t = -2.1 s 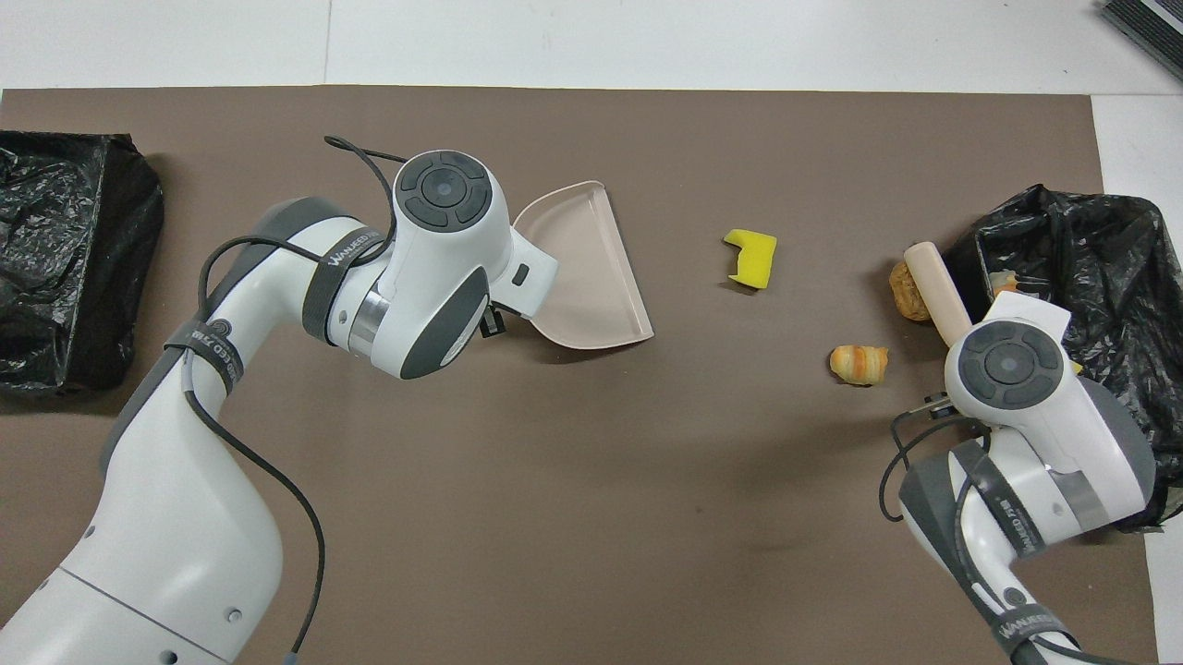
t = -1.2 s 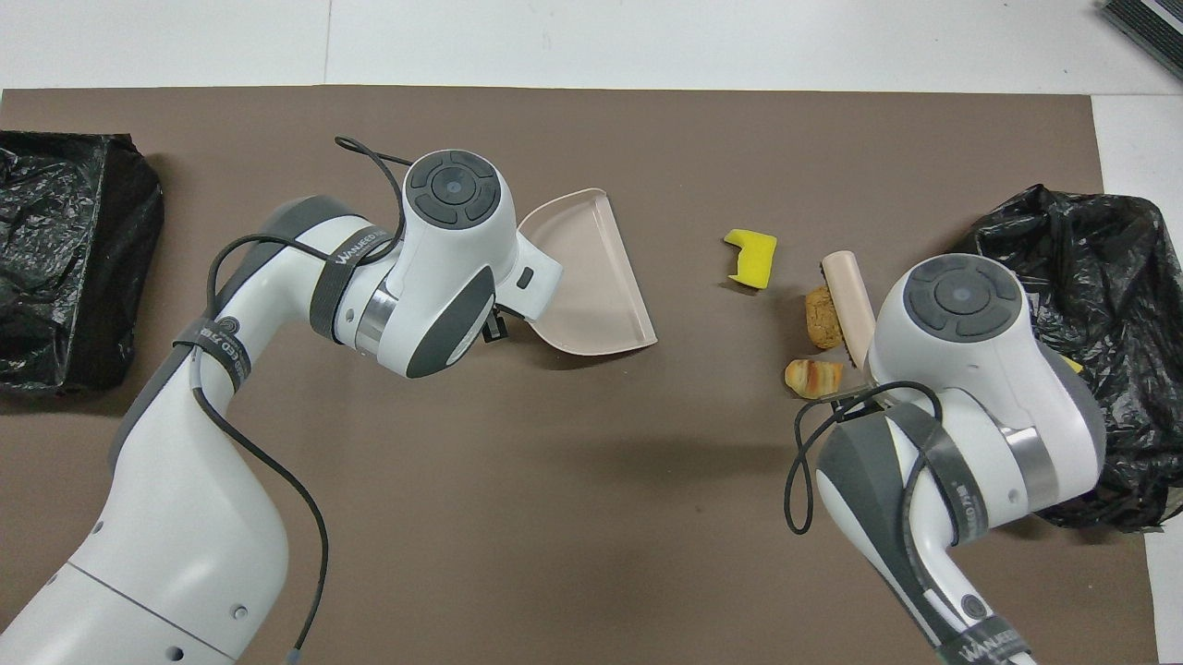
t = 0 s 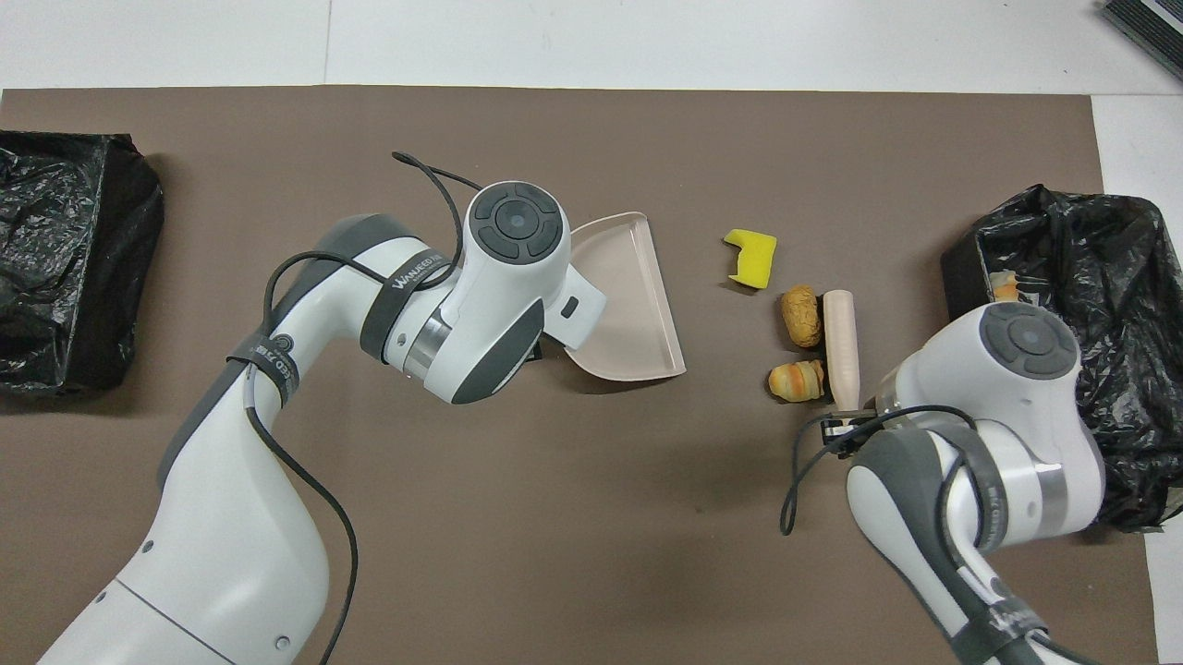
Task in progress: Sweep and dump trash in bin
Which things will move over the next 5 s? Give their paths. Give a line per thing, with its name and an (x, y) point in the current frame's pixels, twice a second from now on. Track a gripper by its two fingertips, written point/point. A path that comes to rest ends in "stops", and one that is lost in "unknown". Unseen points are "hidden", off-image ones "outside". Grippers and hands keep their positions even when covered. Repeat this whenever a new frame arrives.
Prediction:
beige dustpan: (597, 301) (613, 326) (600, 336) (579, 349) (581, 344) (569, 331) (564, 323) (566, 323) (564, 323) (519, 309) (319, 260)
beige hand brush: (847, 392) (745, 390) (692, 393) (662, 403) (758, 371) (805, 321) (792, 304) (695, 341) (678, 344) (714, 351) (673, 428)
yellow sponge piece: (750, 257) (737, 246) (734, 246) (734, 246) (734, 246) (734, 246) (706, 256) (619, 284) (593, 294) (545, 286) (351, 243)
brown oval bread roll: (800, 316) (727, 304) (686, 301) hidden hidden hidden hidden hidden hidden (506, 259) (320, 209)
small striped croissant: (797, 381) (725, 379) hidden (609, 397) (625, 366) (612, 352) (606, 344) (607, 349) (596, 350) (545, 343) (352, 305)
robot's left gripper: (518, 328)/(513, 306) (530, 349)/(526, 327) (515, 355)/(513, 333) (499, 366)/(497, 344) (496, 369)/(491, 347) (480, 365)/(473, 343) (477, 357)/(469, 336) (479, 362)/(472, 341) (478, 362)/(471, 340) (423, 339)/(420, 316) (227, 284)/(222, 258)
robot's right gripper: (860, 447)/(841, 447) (748, 442)/(730, 439) (682, 444)/(665, 440) (664, 461)/(647, 458) (784, 423)/(764, 426) (879, 357)/(860, 364) (838, 338)/(821, 347) (729, 382)/(713, 390) (698, 395)/(682, 403) (752, 398)/(735, 404) (705, 478)/(686, 482)

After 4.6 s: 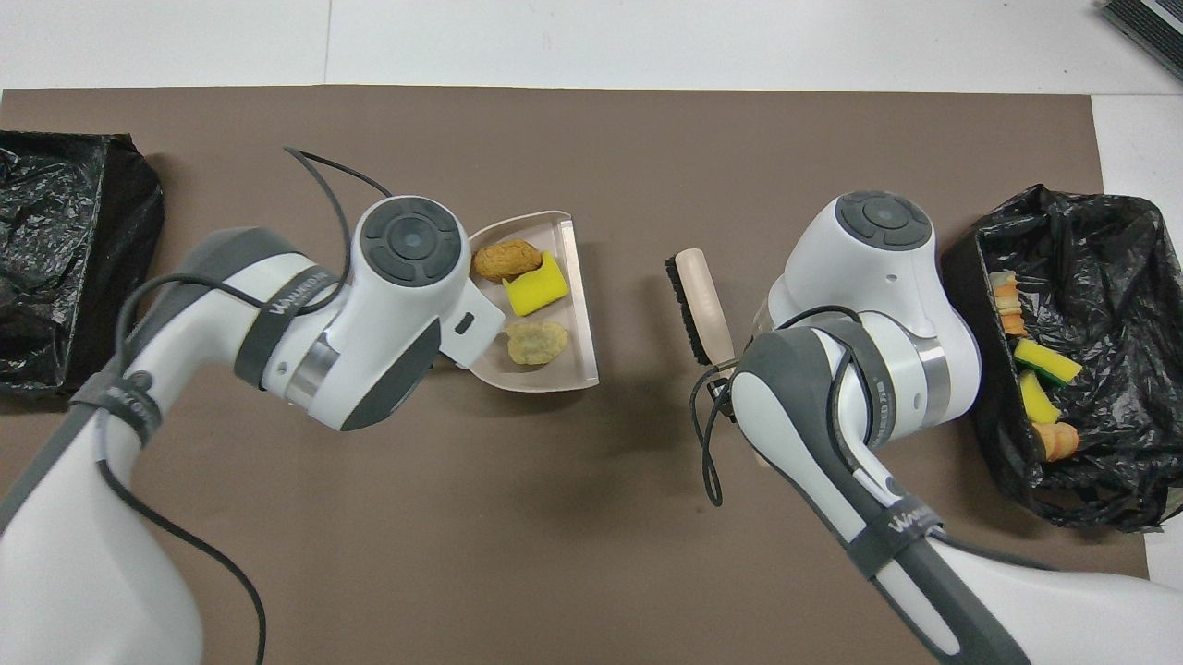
beige dustpan: (510, 307) (285, 252) (84, 245) hidden hidden hidden hidden (97, 283) (323, 284) (479, 297) (525, 292)
beige hand brush: (721, 353) (664, 441) (616, 532) (598, 572) stops
yellow sponge piece: (536, 284) (318, 235) (102, 230) (6, 245) (18, 259) (24, 253) (26, 250) (26, 249) hidden (26, 249) (26, 249)
brown oval bread roll: (506, 259) (287, 201) (166, 185) hidden (0, 211) (30, 193) (49, 180) stops
small striped croissant: (536, 342) (320, 299) (104, 302) hidden hidden hidden (24, 353) stops
robot's left gripper: (405, 329)/(401, 306) (186, 280)/(181, 253) outside outside outside outside outside outside (208, 316)/(202, 291) (408, 369)/(392, 351) (505, 370)/(482, 366)
robot's right gripper: (751, 407)/(734, 412) (693, 493)/(674, 497) (631, 615)/(611, 617) (621, 652)/(601, 654) (633, 609)/(570, 613) (737, 452)/(655, 452) (896, 354)/(811, 353) (1079, 310)/(986, 300) outside/(1111, 303) outside/(1102, 306) (1174, 338)/(1071, 329)

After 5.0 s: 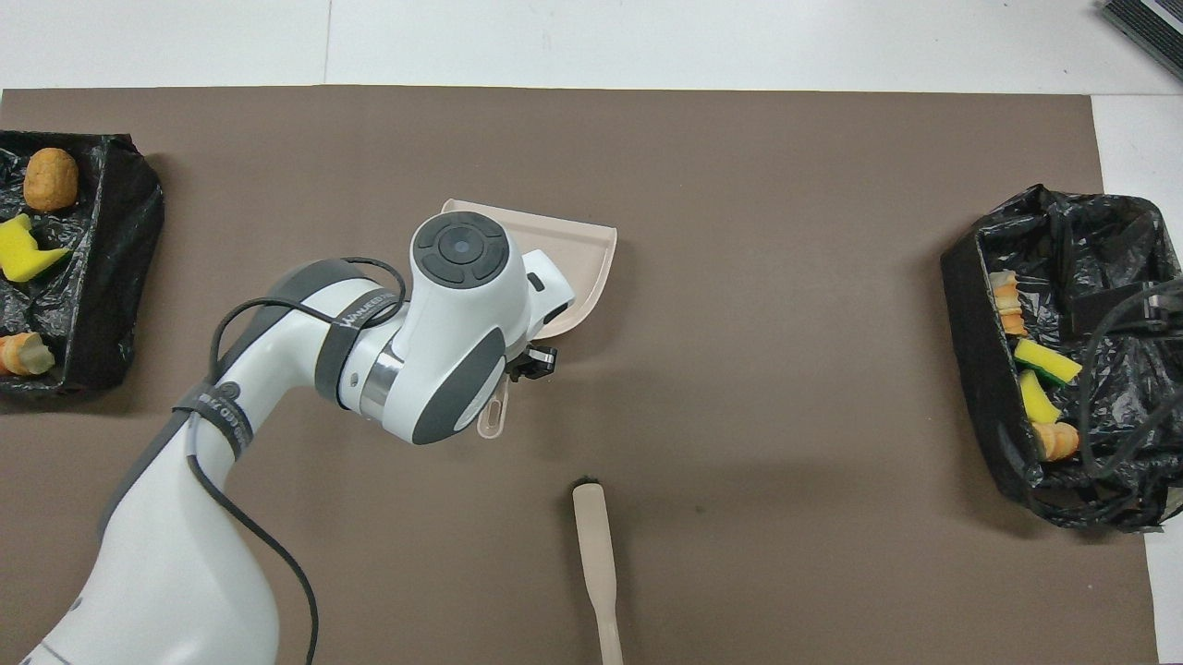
robot's left gripper: (511, 370)/(489, 366) (557, 358)/(535, 357) (565, 339)/(510, 337) (409, 261)/(330, 259) (191, 267)/(90, 255) (145, 311)/(33, 297) (138, 316)/(26, 302) (132, 309)/(19, 295) (132, 312)/(20, 299) (124, 316)/(12, 305) (127, 328)/(15, 317)
robot's right gripper: (1172, 337)/(1070, 329) (1159, 314)/(1051, 317) (1124, 317)/(1021, 321) stops

